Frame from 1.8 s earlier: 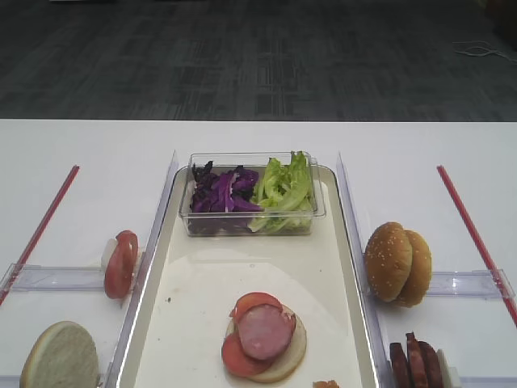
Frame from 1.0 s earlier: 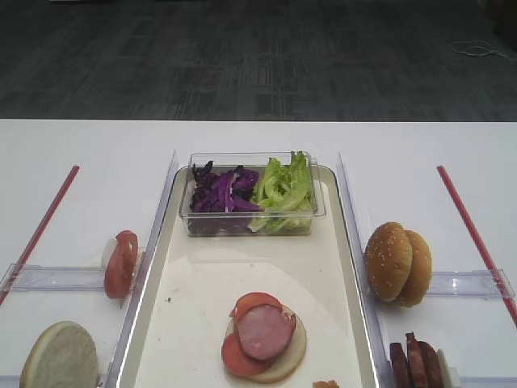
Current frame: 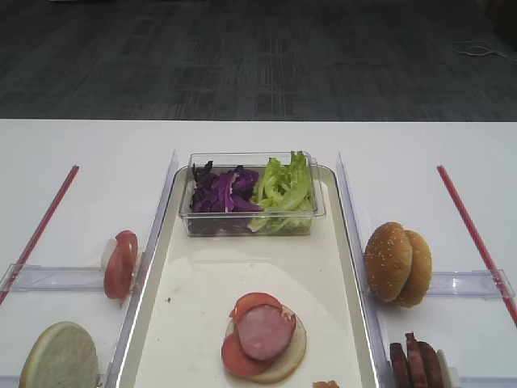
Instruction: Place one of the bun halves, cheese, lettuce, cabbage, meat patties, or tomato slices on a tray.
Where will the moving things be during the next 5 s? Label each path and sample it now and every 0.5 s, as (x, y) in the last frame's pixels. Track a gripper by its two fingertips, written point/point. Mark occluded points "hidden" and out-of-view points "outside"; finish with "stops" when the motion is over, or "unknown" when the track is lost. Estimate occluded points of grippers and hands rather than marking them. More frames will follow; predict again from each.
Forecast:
robot's left gripper: outside outside outside outside outside outside outside outside outside (23, 215)/(63, 220) (90, 185)/(127, 188)

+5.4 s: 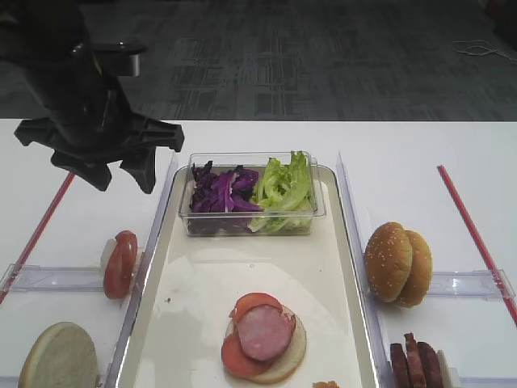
purple cabbage strip: (225, 192) (225, 192) (225, 192) (225, 192) (225, 192) (225, 192) (225, 193) (223, 194) (222, 190) (221, 187) (221, 183)
robot's left gripper: (112, 184)/(147, 186) (125, 166)/(158, 165) (140, 165)/(171, 164) (172, 160)/(202, 160) (209, 176)/(238, 176) (217, 180)/(244, 180) (220, 190)/(242, 190) (223, 190)/(238, 190) (223, 191)/(236, 191) (226, 182)/(238, 182) (225, 177)/(237, 178)

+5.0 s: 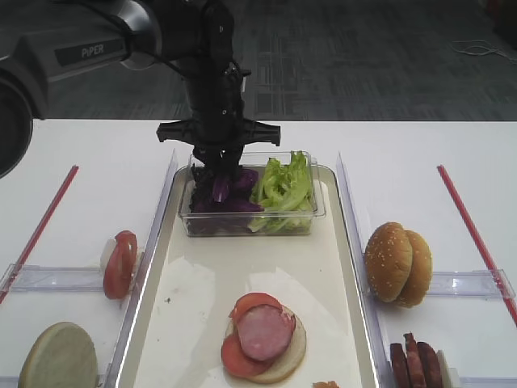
purple cabbage strip: (221, 183) (219, 171) (219, 165) (207, 170) (182, 184) (150, 218) (119, 259) (136, 277) (163, 293) (207, 303) (232, 309)
robot's left gripper: (225, 176)/(237, 177) (223, 161)/(235, 162) (224, 159)/(236, 159) (217, 156)/(229, 157) (192, 161)/(205, 163) (156, 199)/(170, 202) (129, 238)/(144, 241) (143, 253)/(158, 257) (177, 277)/(190, 284) (228, 287)/(240, 296) (253, 304)/(263, 315)

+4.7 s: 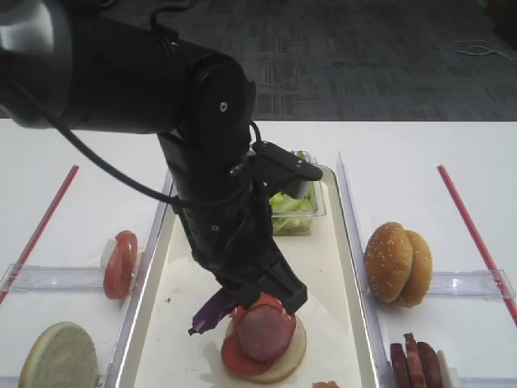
purple cabbage strip: (221, 306) (240, 311) (242, 318) (249, 322) (253, 324) (253, 324) (252, 325) (255, 330) stops
robot's left gripper: (239, 292)/(250, 302) (260, 302)/(270, 315) (260, 313)/(268, 326) (265, 322)/(273, 336) (268, 322)/(276, 335) (271, 320)/(279, 333) (269, 320)/(278, 335) (266, 318)/(279, 340) (263, 318)/(283, 348) (260, 280)/(283, 307) (245, 256)/(272, 277)

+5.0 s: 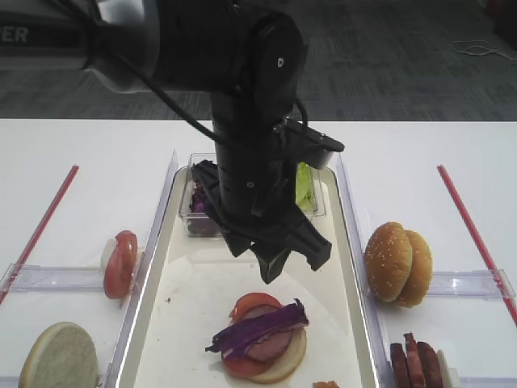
robot's left gripper: (245, 256)/(272, 277) (215, 223)/(242, 238) (135, 170)/(164, 177) (65, 153)/(95, 155) (19, 146)/(51, 146) (2, 162)/(35, 162) outside outside outside outside outside

